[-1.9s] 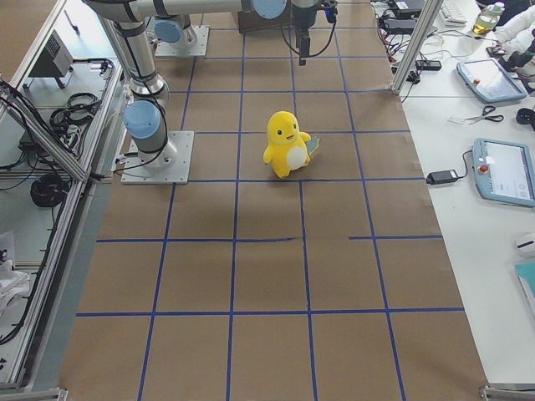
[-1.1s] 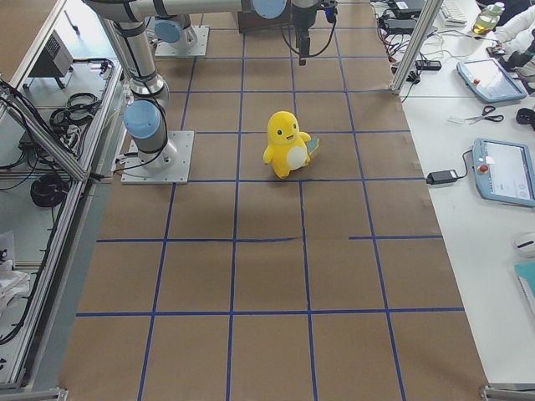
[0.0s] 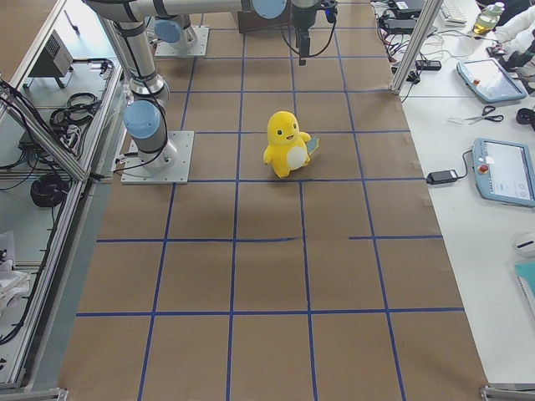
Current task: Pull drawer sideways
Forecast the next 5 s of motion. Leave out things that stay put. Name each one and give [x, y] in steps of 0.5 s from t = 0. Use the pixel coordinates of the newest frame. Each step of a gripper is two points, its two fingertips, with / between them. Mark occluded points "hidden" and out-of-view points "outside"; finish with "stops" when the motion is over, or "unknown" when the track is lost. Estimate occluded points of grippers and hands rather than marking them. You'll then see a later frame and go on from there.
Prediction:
robot's left gripper: outside outside/[291, 3] [280, 5]/[279, 19] [276, 11]/[272, 27] [281, 1]/[275, 19] outside/[277, 17] outside/[279, 17] outside/[278, 16] [281, 4]/[279, 11] stops

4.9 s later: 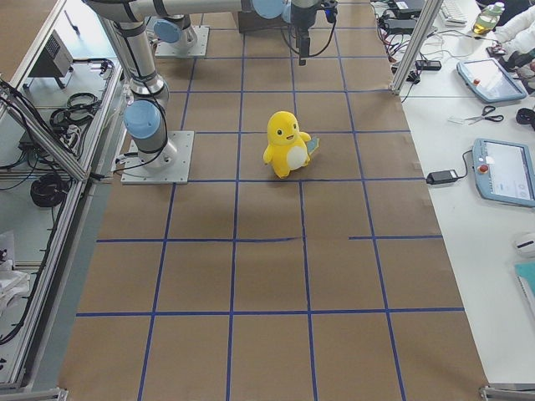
robot's left gripper: [282, 2]/[280, 7] [282, 4]/[280, 8] [283, 5]/[281, 10] [284, 4]/[282, 9] [284, 5]/[282, 10] [284, 7]/[283, 12] [285, 8]/[283, 13] [284, 10]/[283, 15] stops

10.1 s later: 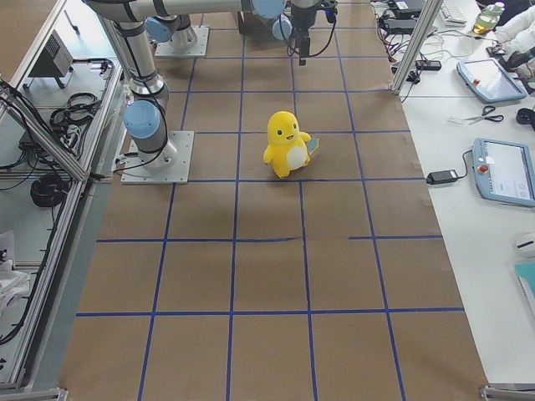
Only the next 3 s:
robot's left gripper: [286, 16]/[284, 21] [286, 16]/[284, 21] [289, 12]/[284, 23] [293, 8]/[285, 27] [292, 2]/[285, 21] outside/[287, 13] outside/[290, 4]

